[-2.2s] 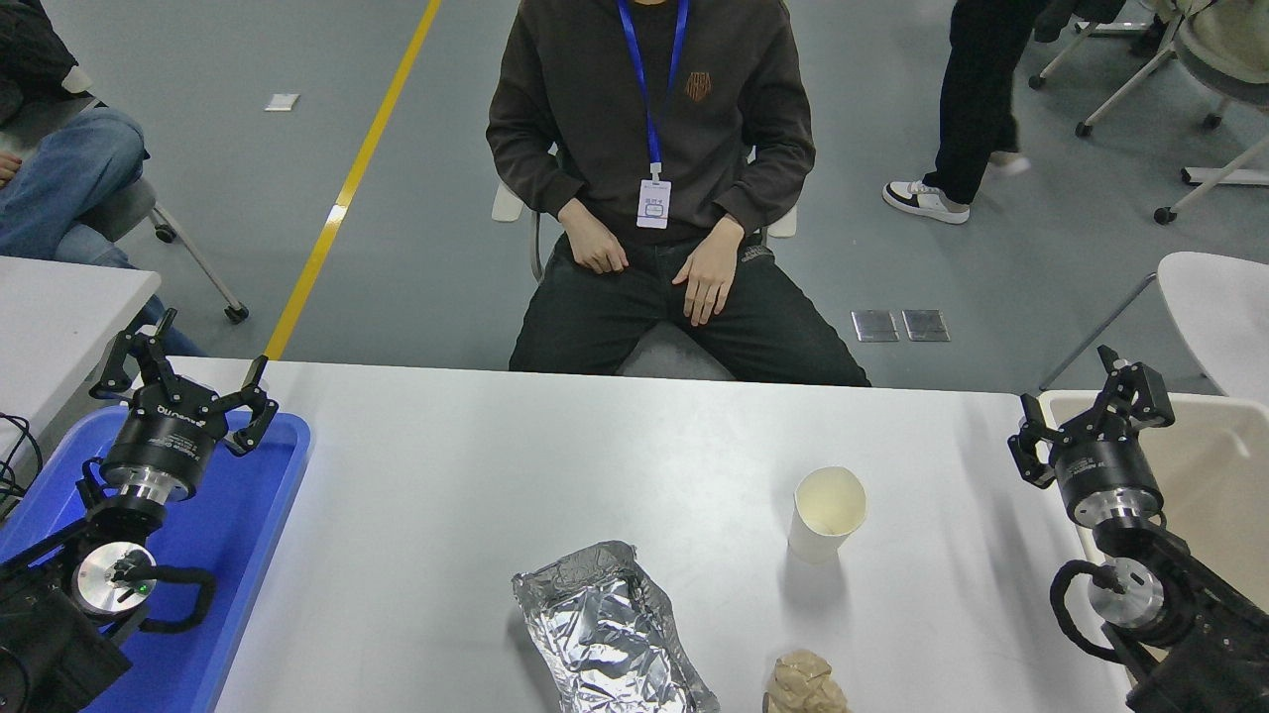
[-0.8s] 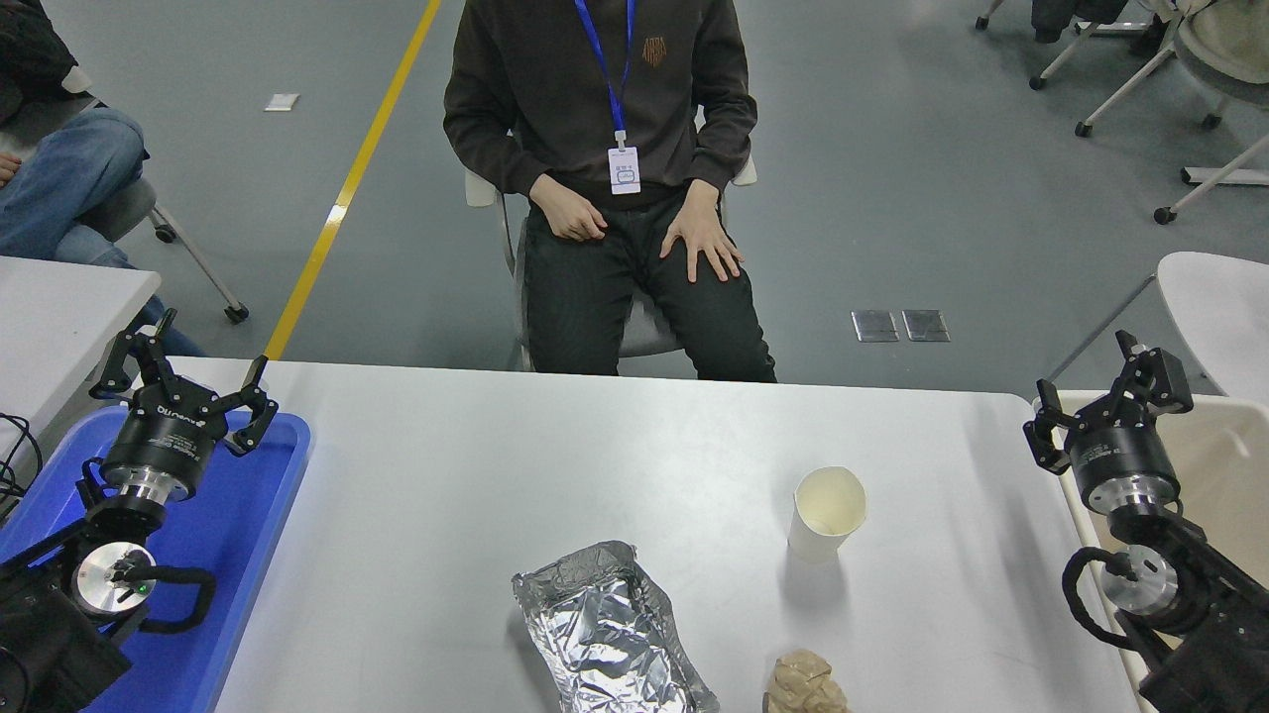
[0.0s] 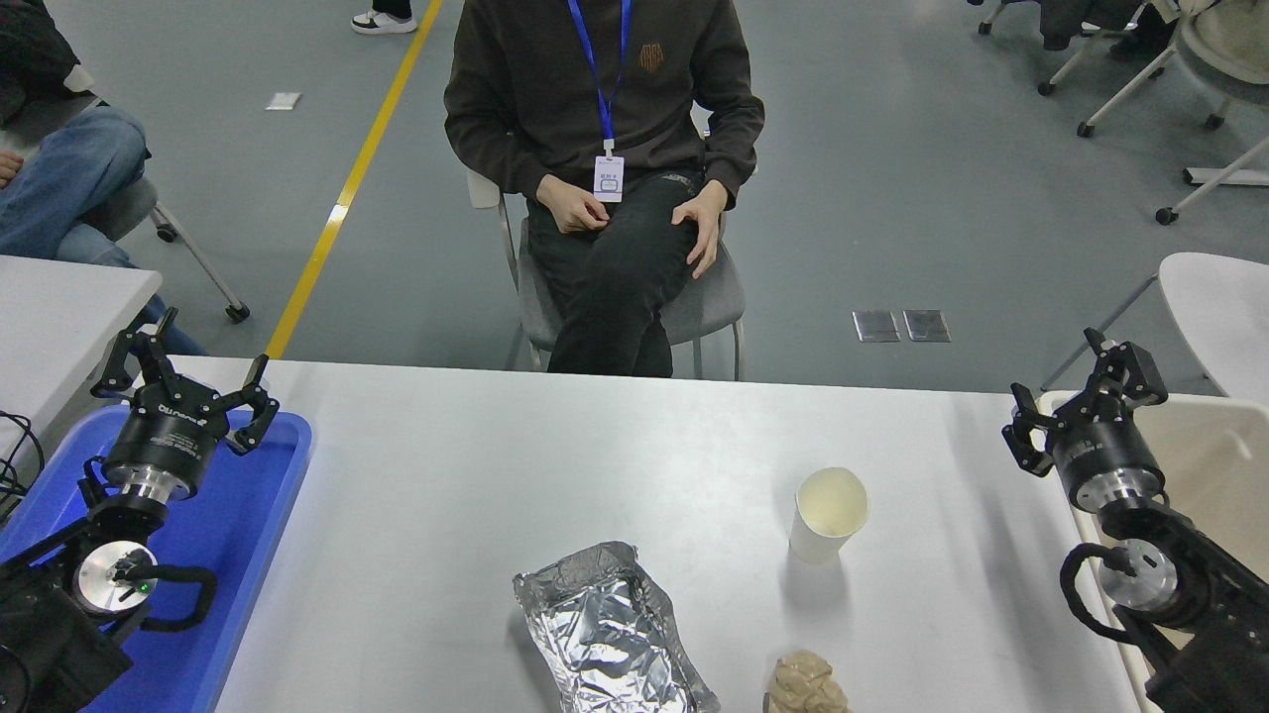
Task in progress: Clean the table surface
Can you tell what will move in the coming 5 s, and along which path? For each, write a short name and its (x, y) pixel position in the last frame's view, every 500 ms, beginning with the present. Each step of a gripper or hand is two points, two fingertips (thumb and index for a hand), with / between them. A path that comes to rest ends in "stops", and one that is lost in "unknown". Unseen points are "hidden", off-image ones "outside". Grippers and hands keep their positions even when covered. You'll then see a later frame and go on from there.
right hand: (672, 220)/(688, 263) (629, 208)/(625, 230) (623, 220)/(625, 240) (630, 141)/(636, 158) (650, 8)/(646, 15) (655, 7)/(649, 2) (656, 8)/(650, 2) (651, 12)/(656, 2) (639, 21)/(671, 2) (642, 18)/(678, 0) (629, 20)/(663, 0)
robot's right gripper: (1092, 327)/(1023, 376) (1063, 307)/(1000, 367) (1043, 278)/(990, 346) (926, 321)/(928, 374) (825, 406)/(867, 424) (837, 468)/(893, 449) (831, 476)/(892, 447) (829, 491)/(889, 457) (811, 514)/(867, 478) (823, 512)/(861, 487) (854, 496)/(854, 496)

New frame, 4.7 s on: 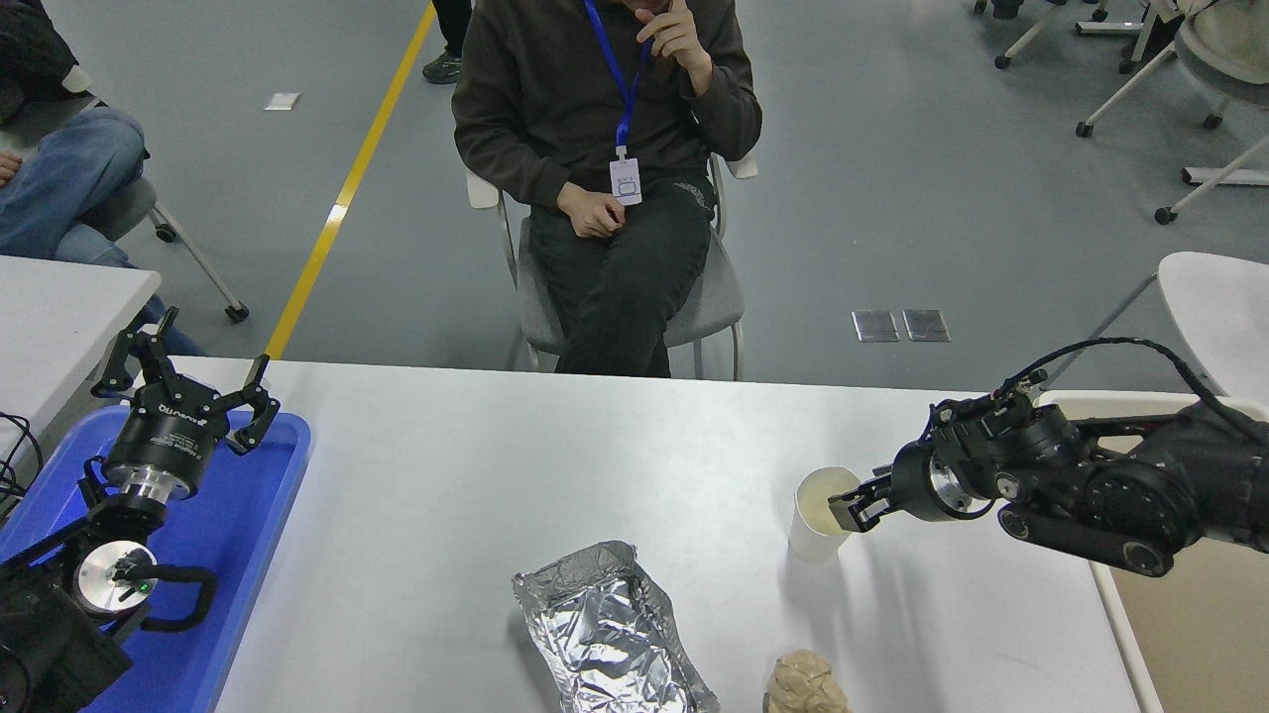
white paper cup: (825, 513) (852, 513) (874, 484) (922, 454) (978, 420) (1075, 392) (1197, 412) hidden hidden hidden (1261, 527)
right hand: (638, 18)/(674, 0) (622, 21)/(656, 0) (622, 157)/(636, 159) (616, 225)/(620, 239) (642, 232)/(672, 271) (633, 193)/(660, 234) (631, 229)/(647, 249) (628, 231)/(667, 263) (629, 232)/(678, 271) stops
robot's right gripper: (839, 500)/(852, 492) (858, 496)/(858, 496) (873, 467)/(873, 467) (926, 435)/(926, 435) (987, 393)/(987, 393) (1093, 370)/(1093, 370) (1241, 396)/(1241, 396) outside outside outside outside

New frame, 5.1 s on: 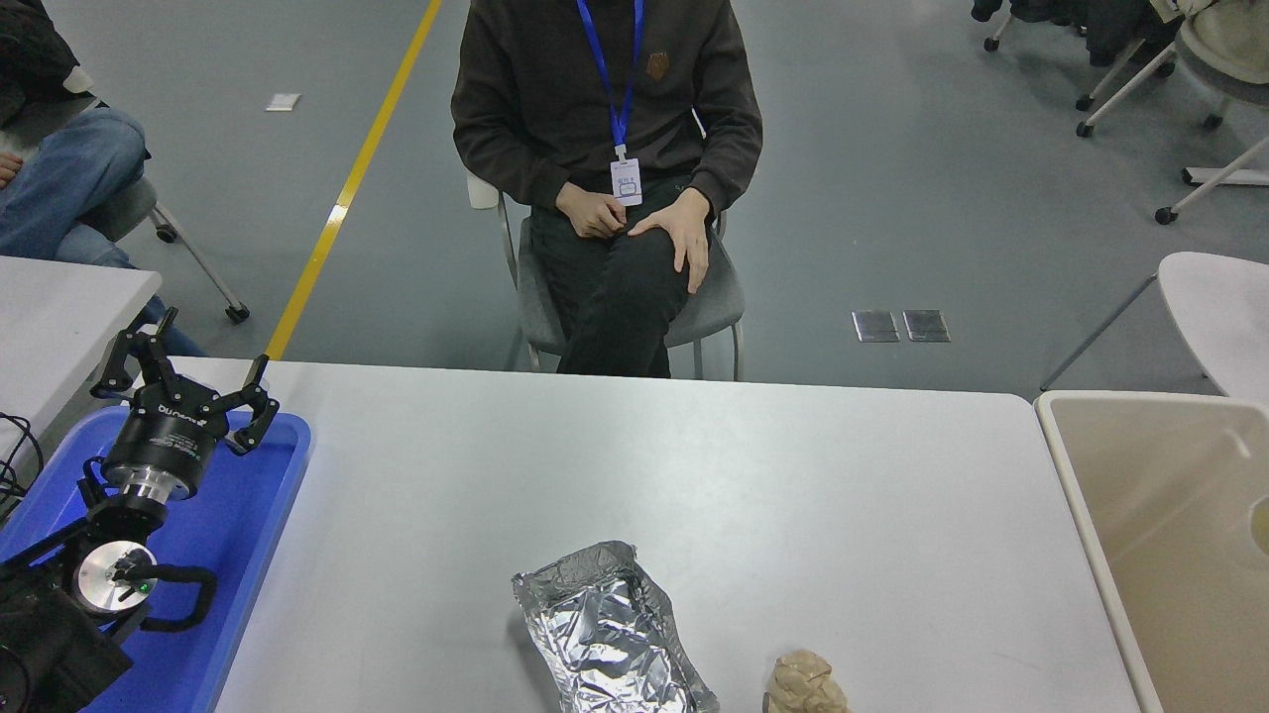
left hand: (625, 212)/(619, 230) (625, 212)/(619, 230) (625, 212)/(619, 230) (625, 212)/(619, 230) (623, 212)/(617, 231) (619, 214)/(613, 234) (473, 100)/(522, 150) (424, 86)/(404, 124) (400, 84)/(368, 115) (373, 85)/(331, 111) (351, 89)/(310, 117)
right hand: (631, 232)/(678, 271) (631, 232)/(678, 271) (631, 232)/(678, 271) (631, 232)/(678, 271) (628, 233)/(674, 273) (623, 238)/(664, 277) (615, 242)/(655, 285) (613, 244)/(652, 289) (601, 245)/(639, 291) (581, 248)/(615, 295) (556, 250)/(590, 297)
robot's right gripper: outside outside outside outside outside outside outside (1260, 294)/(1177, 356) (1144, 311)/(1061, 368) (1138, 319)/(1053, 368) (1128, 321)/(1042, 364)

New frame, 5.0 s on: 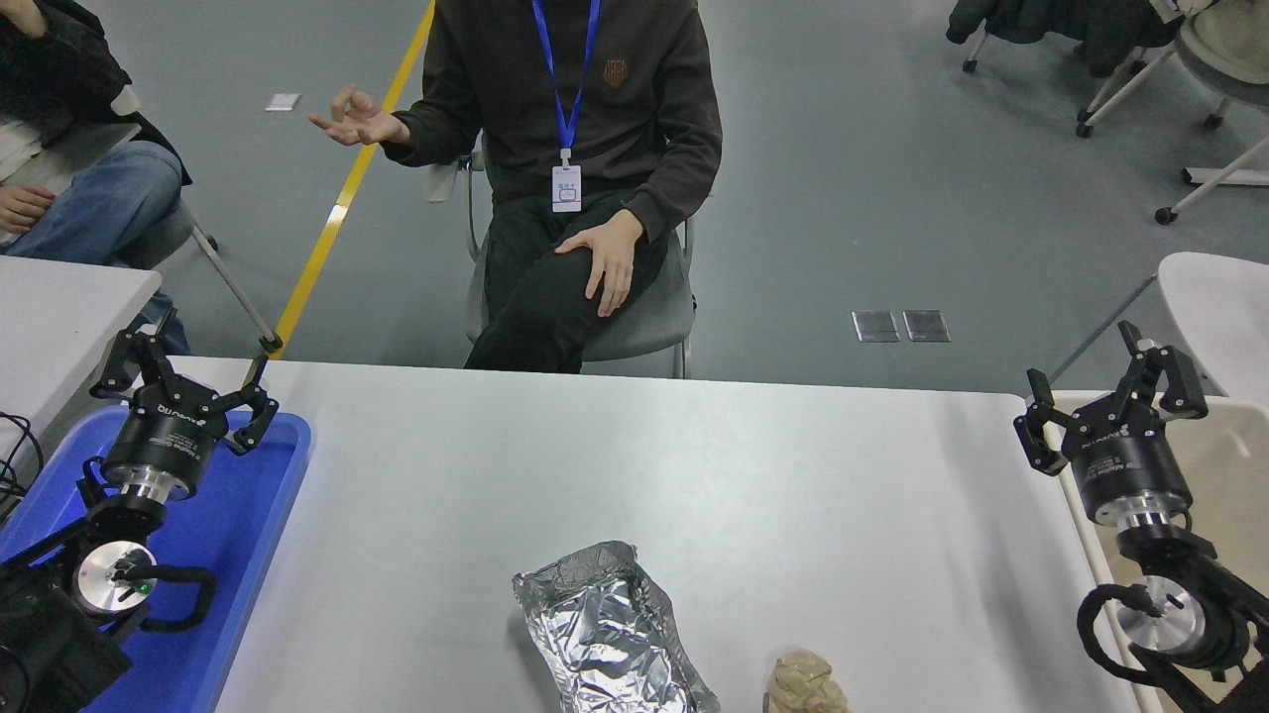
left hand: (351, 89)/(309, 117) (351, 89)/(307, 119) (439, 166)/(416, 197) (554, 250)/(524, 296) (575, 250)/(549, 297) (599, 246)/(577, 295) (607, 246)/(591, 289) (605, 246)/(589, 289) (601, 247)/(581, 295) (583, 252)/(557, 299) (563, 255)/(532, 301)
right hand: (555, 250)/(589, 297) (555, 250)/(589, 297) (593, 146)/(616, 171) (651, 2)/(665, 0) (682, 2)/(696, 0) (698, 2)/(712, 0) (690, 2)/(700, 0) (677, 6)/(694, 0) (672, 8)/(690, 0) (653, 16)/(659, 4) (647, 20)/(647, 8)
robot's right gripper: (1127, 321)/(1041, 364) (997, 272)/(942, 336) (887, 302)/(872, 362) (771, 372)/(783, 414) (716, 490)/(757, 492) (682, 522)/(734, 493) (674, 480)/(739, 443) (609, 574)/(678, 528) (616, 604)/(687, 564) (635, 607)/(704, 579) (652, 608)/(719, 585)

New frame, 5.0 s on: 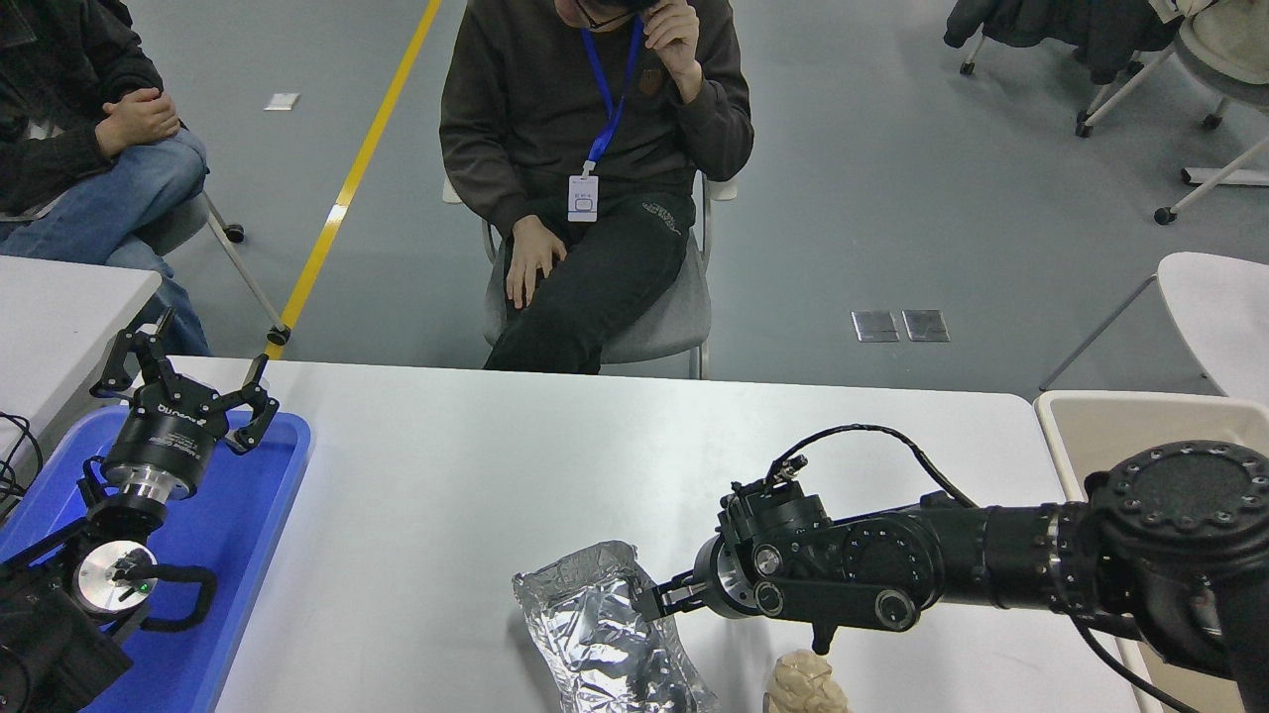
crumpled aluminum foil tray: (611, 636) (611, 636) (611, 634) (612, 627) (591, 599) (577, 582) (667, 528) (784, 488) (900, 462) (972, 440) (1023, 428)
left hand: (563, 255)/(531, 301) (549, 252)/(516, 295) (546, 250)/(512, 295) (547, 252)/(514, 297) (550, 252)/(518, 298) (563, 254)/(533, 301) (582, 254)/(555, 304) (595, 255)/(569, 305) (597, 257)/(571, 307) (590, 257)/(563, 305) (578, 255)/(548, 305)
right hand: (646, 20)/(646, 8) (627, 26)/(633, 12) (612, 49)/(615, 43) (579, 163)/(567, 189) (562, 218)/(552, 241) (581, 218)/(569, 240) (598, 216)/(588, 237) (611, 216)/(599, 236) (613, 218)/(601, 241) (606, 218)/(596, 240) (593, 218)/(584, 240)
robot's right gripper: (652, 608)/(719, 585) (641, 624)/(706, 602) (670, 640)/(670, 640) (654, 611)/(654, 611) (627, 576)/(627, 576) (630, 544)/(630, 544) (734, 484)/(734, 484) (842, 464)/(842, 464) (947, 449)/(947, 449) (1015, 435)/(1015, 435) (1062, 430)/(1062, 430)

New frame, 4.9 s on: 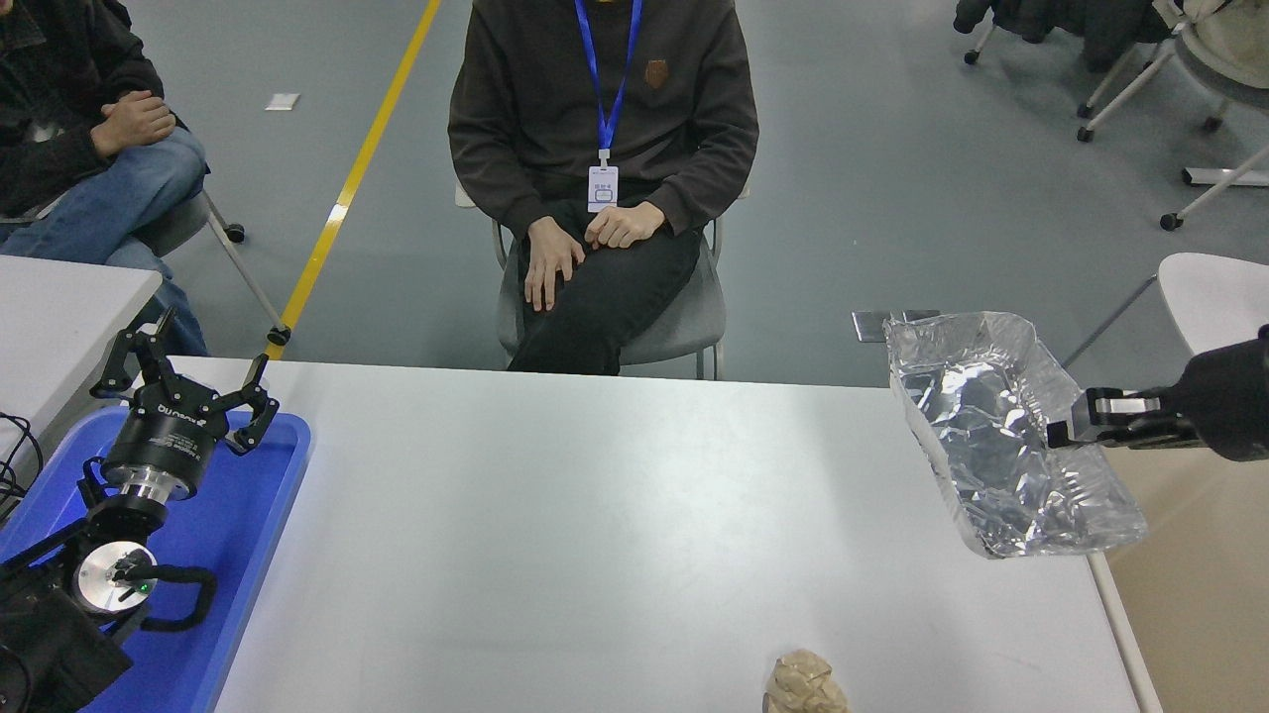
crumpled aluminum foil tray: (1011, 436) (1058, 402) (1115, 379) (1157, 418) (1186, 485) (1208, 524) (1220, 543) (1219, 536) (1218, 532) (1220, 551) hidden
left hand: (581, 255)/(551, 305) (569, 254)/(539, 303) (544, 250)/(512, 295) (535, 248)/(502, 294) (545, 251)/(513, 296) (560, 253)/(529, 299) (572, 255)/(542, 303) (575, 255)/(545, 305) (573, 255)/(542, 304) (564, 255)/(533, 302) (550, 251)/(517, 298)
right hand: (597, 218)/(587, 240) (583, 220)/(573, 242) (560, 218)/(548, 240) (547, 216)/(537, 238) (557, 216)/(547, 238) (574, 217)/(564, 239) (588, 218)/(578, 240) (591, 218)/(580, 240) (588, 170)/(577, 186) (613, 62)/(613, 66) outside
robot's right gripper: (1046, 436)/(1046, 436) (1098, 405)/(1098, 405) (1152, 404)/(1152, 404) (1192, 450)/(1192, 450) (1239, 511)/(1239, 511) (1267, 532)/(1267, 532) outside outside outside outside outside

